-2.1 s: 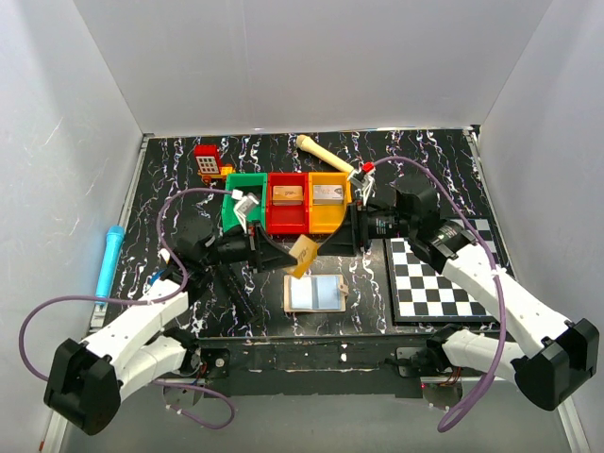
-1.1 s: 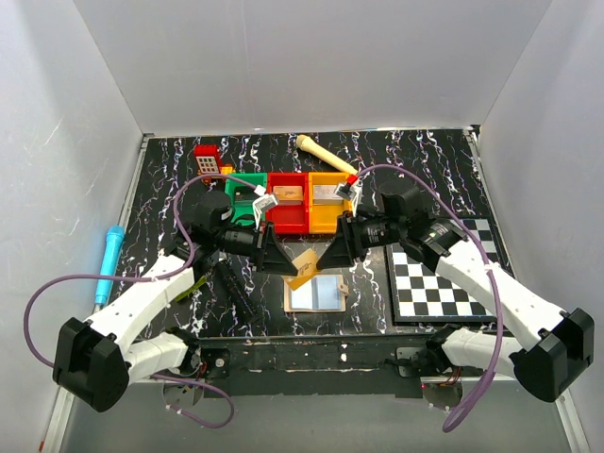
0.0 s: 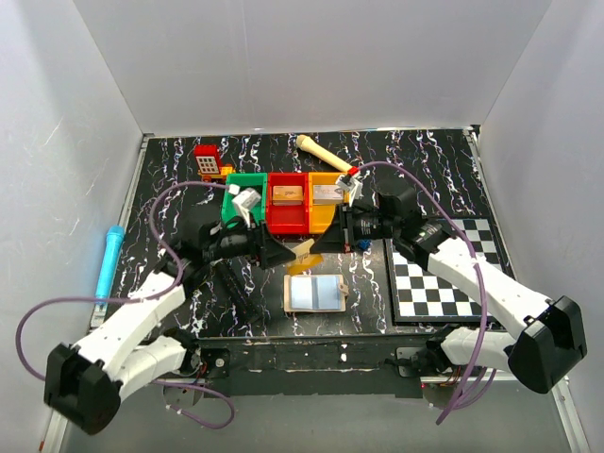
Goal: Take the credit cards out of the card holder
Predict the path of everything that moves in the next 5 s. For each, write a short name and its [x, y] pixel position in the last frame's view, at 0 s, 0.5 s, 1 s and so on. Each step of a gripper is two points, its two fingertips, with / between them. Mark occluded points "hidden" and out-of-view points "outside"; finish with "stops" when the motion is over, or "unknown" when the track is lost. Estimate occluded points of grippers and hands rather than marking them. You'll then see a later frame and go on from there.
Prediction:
gold credit card: [303, 257] [299, 217] [296, 204] [295, 203] [293, 203] [293, 203] [289, 199] [284, 195] [284, 191] [288, 191] [290, 191]
robot's left gripper: [286, 248]/[296, 255] [279, 245]/[286, 244] [284, 223]/[288, 225] [286, 218]/[290, 220] [291, 210]/[293, 212] [295, 212]/[296, 213] [296, 211]/[297, 212] [290, 208]/[291, 208] [288, 194]/[289, 194] [290, 197]/[290, 196] [293, 195]/[294, 194]
robot's right gripper: [310, 248]/[310, 248] [311, 214]/[311, 214] [310, 201]/[310, 201] [309, 199]/[309, 199] [307, 201]/[307, 201] [307, 202]/[307, 202] [306, 203]/[306, 203] [310, 205]/[312, 208] [337, 214]/[344, 215] [346, 226]/[354, 226] [347, 230]/[355, 230]

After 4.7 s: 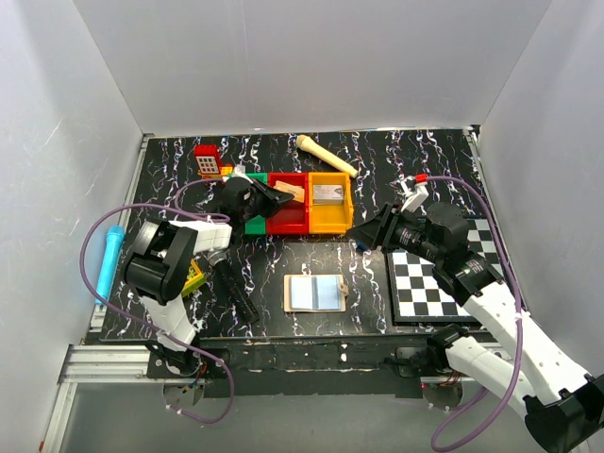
robot's left gripper: [292, 196]/[292, 195] [293, 194]/[293, 193] [292, 192]/[292, 191] [293, 184]/[293, 183] [291, 188]/[291, 186] [291, 187]/[293, 181] [290, 188]/[293, 181] [286, 200]/[291, 195] [285, 205]/[286, 204] [285, 210]/[286, 210] [282, 203]/[283, 202]

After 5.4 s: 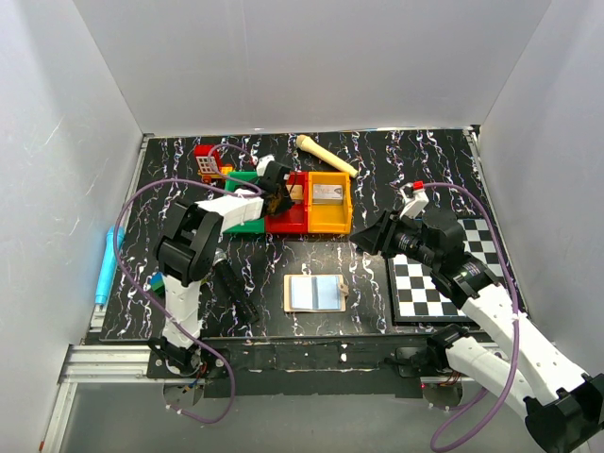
robot's left gripper: [284, 205]/[285, 205] [280, 203]/[293, 198] [249, 261]/[272, 247] [259, 272]/[282, 259] [261, 275]/[285, 264] [267, 277]/[290, 267] [289, 279]/[304, 277] [308, 283]/[323, 283] [310, 285]/[326, 286] stops
robot's right gripper: [351, 236]/[360, 236] [346, 251]/[359, 251] [339, 288]/[361, 281] [339, 292]/[359, 285] [338, 291]/[353, 284] [348, 284]/[348, 284] [340, 291]/[340, 291] [338, 287]/[338, 287] stops

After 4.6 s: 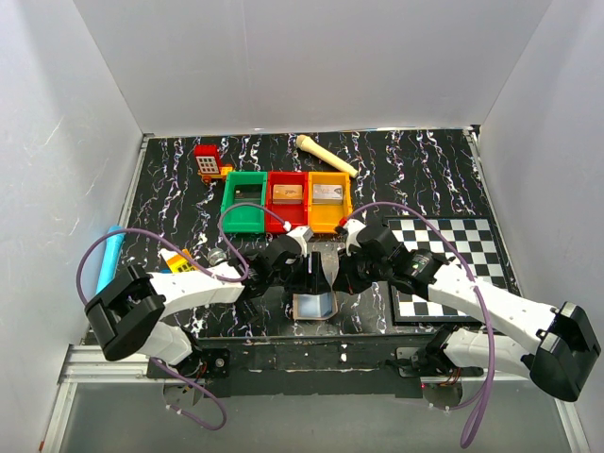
robot's left gripper: [313, 287]/[330, 288] [313, 283]/[328, 284] [314, 290]/[328, 291] [314, 290]/[331, 292] [314, 290]/[329, 292] [302, 288]/[319, 289] [295, 277]/[316, 280] [308, 286]/[329, 290] [312, 287]/[333, 291] [307, 277]/[330, 281] [300, 282]/[316, 284]

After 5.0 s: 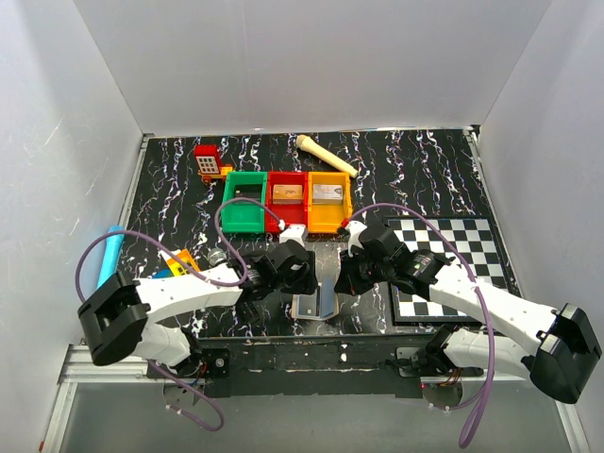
robot's left gripper: [300, 281]/[316, 283] [307, 288]/[321, 290] [301, 290]/[314, 291] [296, 293]/[305, 293] [299, 280]/[309, 280] [304, 291]/[306, 291] [303, 294]/[304, 294] [301, 294]/[302, 294] stops
robot's right gripper: [336, 288]/[336, 288] [342, 293]/[351, 289] [328, 289]/[332, 288] [332, 306]/[335, 305] [331, 301]/[335, 300] [317, 293]/[326, 293] [316, 295]/[323, 295] [315, 296]/[323, 297] [315, 297]/[321, 298] [316, 296]/[320, 296] [314, 293]/[317, 294]

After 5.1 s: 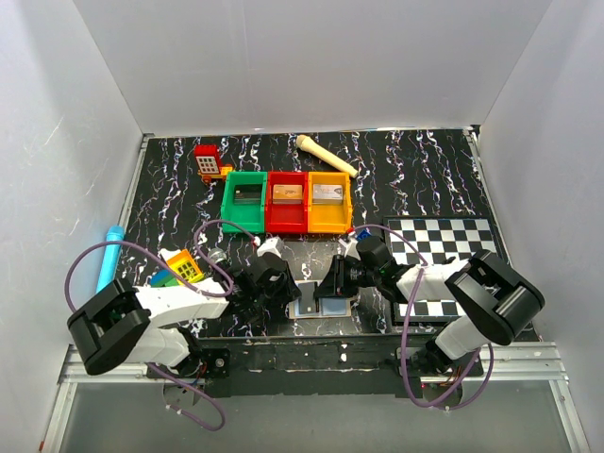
black credit card: [307, 298] [306, 298] [306, 298] [307, 298] [308, 298] [310, 296] [312, 295] [314, 295] [317, 294] stops

